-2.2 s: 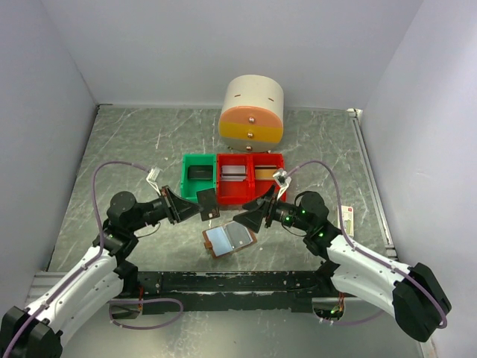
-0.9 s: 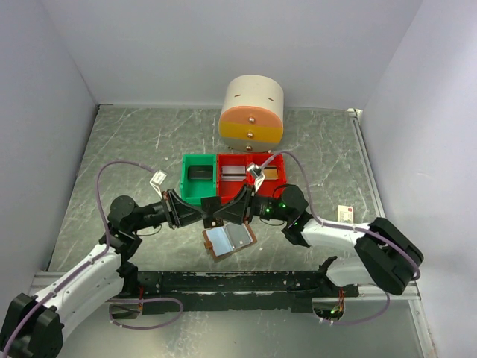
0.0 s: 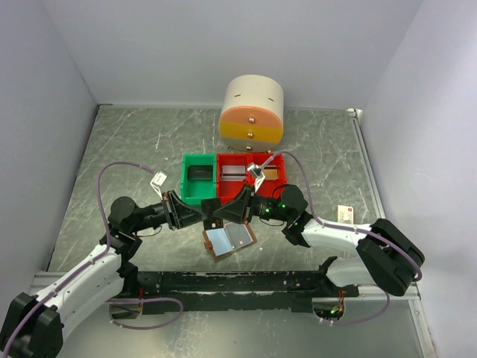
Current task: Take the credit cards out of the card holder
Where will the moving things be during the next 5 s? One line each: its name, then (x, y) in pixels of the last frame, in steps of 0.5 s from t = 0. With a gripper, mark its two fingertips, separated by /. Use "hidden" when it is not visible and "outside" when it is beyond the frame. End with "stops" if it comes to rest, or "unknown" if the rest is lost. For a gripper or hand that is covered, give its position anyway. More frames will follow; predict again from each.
black credit card: (212, 214) (212, 214) (215, 211) (221, 201) (216, 189) (212, 178) hidden hidden hidden hidden hidden
robot's left gripper: (207, 216)/(207, 216) (207, 217)/(207, 217) (203, 211)/(207, 217) (159, 175)/(183, 175) (122, 178)/(149, 172) (126, 187)/(152, 180) (116, 186)/(142, 177) (112, 186)/(138, 176) stops
robot's right gripper: (213, 213)/(213, 212) (213, 213)/(213, 213) (217, 210)/(217, 210) (228, 206)/(229, 206) (227, 208)/(227, 207) (217, 188)/(218, 187) (191, 175)/(192, 174) (198, 167)/(198, 166) (200, 170)/(200, 169) (200, 168)/(201, 167) (201, 174)/(202, 168)

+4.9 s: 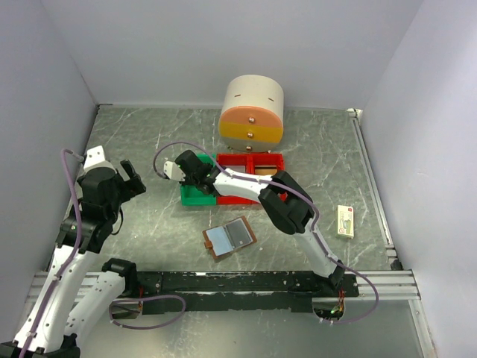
robot's left gripper: (111, 186)/(138, 176) (113, 186)/(140, 176) (115, 186)/(141, 177) (122, 186)/(149, 179) (151, 186)/(173, 182) (203, 212)/(218, 213) (215, 233)/(229, 233) (205, 241)/(221, 240) (205, 242)/(216, 242) stops
robot's right gripper: (201, 174)/(202, 168) (200, 175)/(201, 167) (197, 168)/(200, 159) (215, 178)/(231, 167) (230, 199)/(247, 194) (238, 210)/(249, 207) (237, 227)/(244, 224) (238, 232)/(245, 229) (239, 233)/(243, 231) (238, 232)/(241, 230) (235, 230)/(237, 229)

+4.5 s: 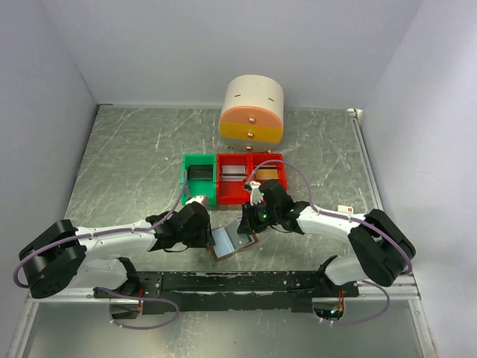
robot's left gripper: (206, 242)/(214, 242) (206, 242)/(214, 242) (206, 241)/(214, 241) (202, 238)/(212, 238) (211, 233)/(222, 234) (218, 237)/(225, 237) (214, 242)/(218, 242) (213, 241)/(217, 241) (212, 240)/(215, 240) stops
robot's right gripper: (238, 232)/(241, 230) (235, 230)/(236, 229) (225, 234)/(229, 231) (222, 234)/(227, 231) (231, 227)/(237, 225) (232, 233)/(236, 233) (232, 238)/(237, 238) (234, 240)/(237, 240) (232, 239)/(234, 239) (233, 238)/(234, 239) (237, 238)/(237, 238)

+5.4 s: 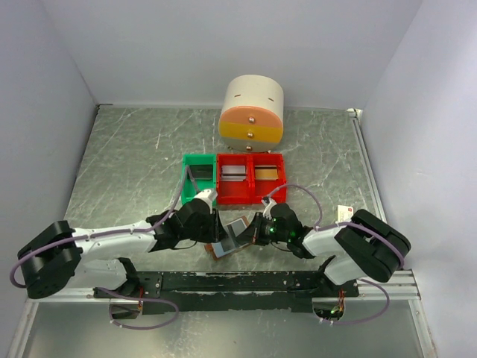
black credit card: (240, 233) (240, 233) (239, 233) (237, 233) (237, 234) (236, 234) (236, 233) (236, 232) (238, 228) (239, 221) (234, 220)
robot's left gripper: (221, 235)/(227, 236) (219, 243)/(223, 243) (219, 243)/(222, 243) (218, 242)/(221, 243) (222, 235)/(228, 236) (226, 241)/(229, 241) (224, 241)/(226, 241) (223, 242)/(225, 242) (215, 242)/(219, 242) (199, 224)/(219, 226) (161, 196)/(185, 192)
robot's right gripper: (237, 238)/(237, 238) (237, 237)/(237, 237) (231, 237)/(233, 237) (236, 235)/(236, 235) (236, 235)/(237, 235) (236, 236)/(237, 236) (230, 234)/(232, 234) (232, 236)/(232, 236) (237, 227)/(238, 227) (240, 221)/(240, 220) (236, 222)/(236, 221)

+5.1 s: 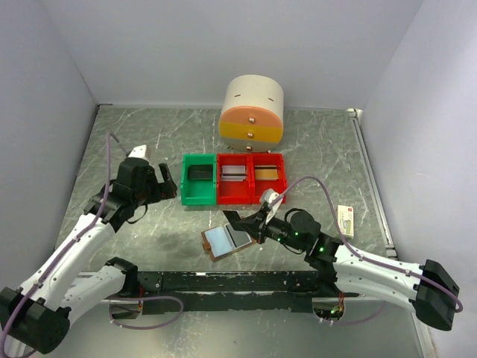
black credit card: (233, 220) (226, 199) (206, 179) hidden hidden hidden hidden hidden hidden (200, 172) (200, 172)
robot's left gripper: (151, 192)/(175, 187) (126, 187)/(153, 180) (121, 188)/(148, 180) (113, 188)/(140, 179) (112, 188)/(139, 178) (112, 188)/(139, 178) (113, 188)/(140, 178) (114, 188)/(141, 179) (116, 188)/(143, 180) (118, 189)/(145, 180) (136, 188)/(162, 184)
robot's right gripper: (236, 222)/(236, 221) (231, 200)/(231, 199) (206, 180)/(206, 179) (200, 175)/(200, 174) (199, 170)/(199, 169) (201, 171)/(201, 170) (202, 170)/(202, 168) (202, 176)/(202, 163) (201, 176)/(204, 161) (207, 167)/(219, 151) (230, 193)/(246, 190)

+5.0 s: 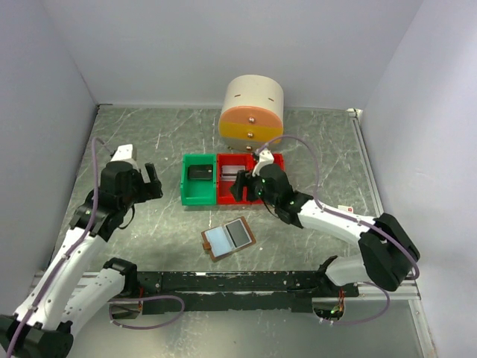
robot's left gripper: (133, 187)/(159, 183) (194, 211)/(210, 212) (223, 233)/(236, 234) (227, 237)/(237, 236) (226, 239)/(233, 238) (228, 240)/(230, 239) stops
robot's right gripper: (230, 188)/(246, 185) (235, 216)/(245, 213) (240, 226)/(245, 224) (240, 231)/(244, 230) (239, 230)/(243, 230) (240, 231)/(243, 230) (239, 231)/(243, 230) (239, 231)/(243, 230) (240, 231)/(243, 230) (236, 223)/(240, 222) (236, 234)/(239, 233)

